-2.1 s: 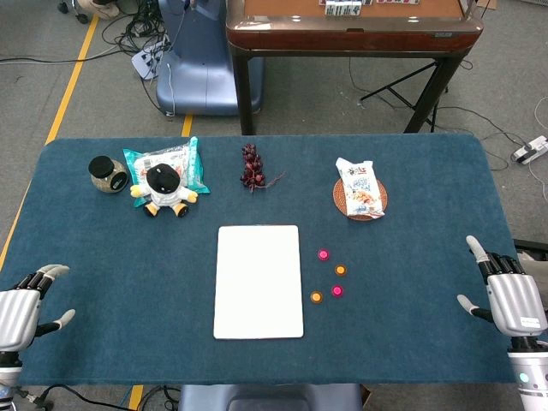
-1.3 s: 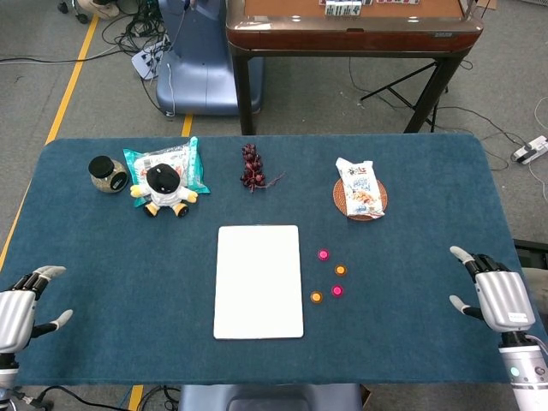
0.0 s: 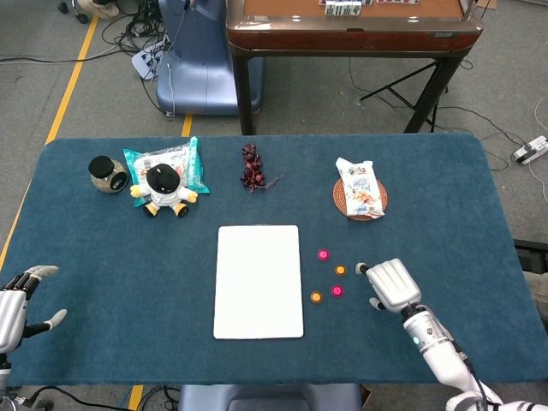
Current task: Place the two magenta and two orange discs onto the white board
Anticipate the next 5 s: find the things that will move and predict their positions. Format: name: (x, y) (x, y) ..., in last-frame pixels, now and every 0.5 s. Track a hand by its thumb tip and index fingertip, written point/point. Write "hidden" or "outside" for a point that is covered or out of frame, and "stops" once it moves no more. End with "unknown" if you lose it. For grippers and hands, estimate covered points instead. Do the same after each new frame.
magenta disc: (337, 291) (337, 291) (337, 291) (337, 291) (337, 291) (333, 292) (319, 294) (298, 305) (289, 313) stops
left robot hand: (66, 312)/(57, 269) (65, 312)/(56, 269) (64, 312)/(55, 269) (63, 312)/(54, 269) (63, 312)/(54, 269) (62, 312)/(53, 270) (61, 311)/(52, 269) (51, 309)/(39, 267) (45, 307)/(32, 265) stops
right robot hand: (371, 300)/(358, 271) (359, 304)/(348, 281) (347, 301)/(338, 281) (342, 300)/(334, 282) (340, 299)/(333, 283) (336, 298)/(330, 284) (323, 300)/(315, 286) (304, 312)/(292, 295) (300, 307)/(285, 286) (313, 281)/(301, 259) (325, 261)/(316, 238)

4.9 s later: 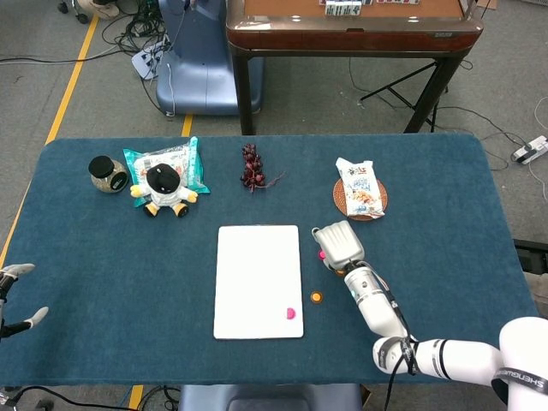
magenta disc: (323, 254) (323, 254) (323, 254) (323, 254) (323, 254) (323, 254) (312, 265) (288, 287) (274, 307) (265, 315) (265, 313)
left robot hand: (47, 308)/(34, 266) (47, 308)/(34, 267) (48, 309)/(35, 267) (48, 309)/(35, 267) (49, 310)/(36, 267) (49, 310)/(37, 268) (49, 310)/(36, 268) (48, 309)/(35, 267) (42, 308)/(28, 266) (38, 307)/(21, 266) (38, 307)/(23, 266)
right robot hand: (325, 261)/(316, 238) (326, 261)/(318, 240) (326, 262)/(320, 244) (324, 261)/(318, 244) (324, 261)/(318, 246) (325, 260)/(320, 246) (315, 271)/(309, 258) (293, 293)/(284, 280) (280, 314)/(269, 300) (271, 321)/(259, 307) (285, 313)/(265, 292)

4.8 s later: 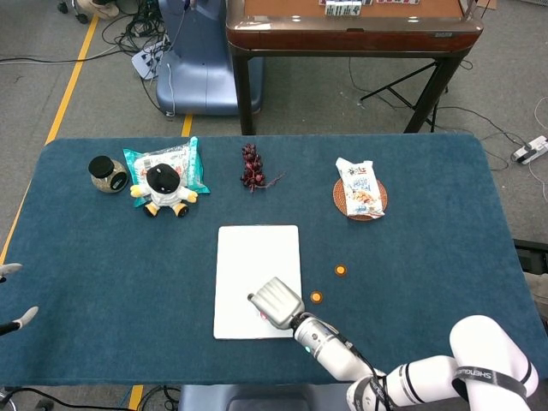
orange disc: (316, 297) hidden hidden (316, 297) (316, 297) (316, 297) (313, 294) (300, 275) (287, 257) (277, 259) (277, 259)
right robot hand: (271, 320)/(252, 301) (301, 306)/(280, 282) (319, 306)/(301, 282) (322, 307)/(306, 285) (322, 305)/(309, 288) (321, 304)/(310, 289) (317, 300)/(307, 286) (303, 282)/(295, 267) (290, 264)/(283, 248) (282, 267)/(268, 240) (316, 268)/(304, 241)

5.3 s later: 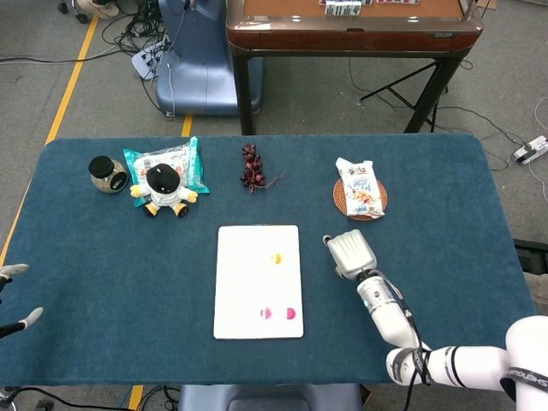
orange disc: hidden (340, 271) (340, 271) (340, 271) (338, 272) (319, 264) (288, 258) (266, 257) (256, 257) stops
right robot hand: (337, 269)/(325, 242) (347, 279)/(337, 255) (346, 279)/(337, 259) (343, 278)/(336, 262) (341, 279)/(335, 264) (321, 271)/(315, 256) (291, 265)/(283, 250) (269, 264)/(262, 249) (260, 264)/(249, 242) (265, 265)/(250, 236) (306, 266)/(295, 241)

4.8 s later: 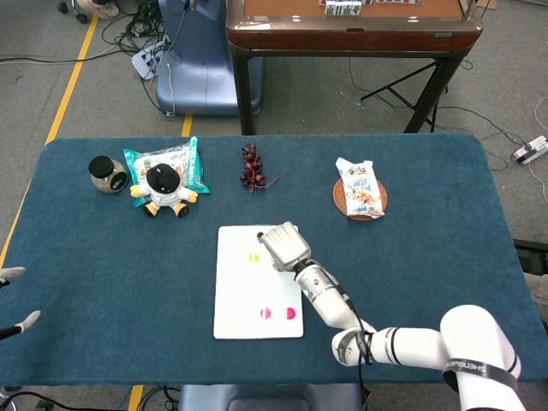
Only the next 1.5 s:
left robot hand: (39, 312)/(25, 270) (54, 315)/(45, 272) (64, 316)/(58, 274) (66, 316)/(59, 273)
right robot hand: (274, 265)/(260, 240) (354, 269)/(346, 243) (421, 277)/(420, 252) (450, 286)/(453, 260)

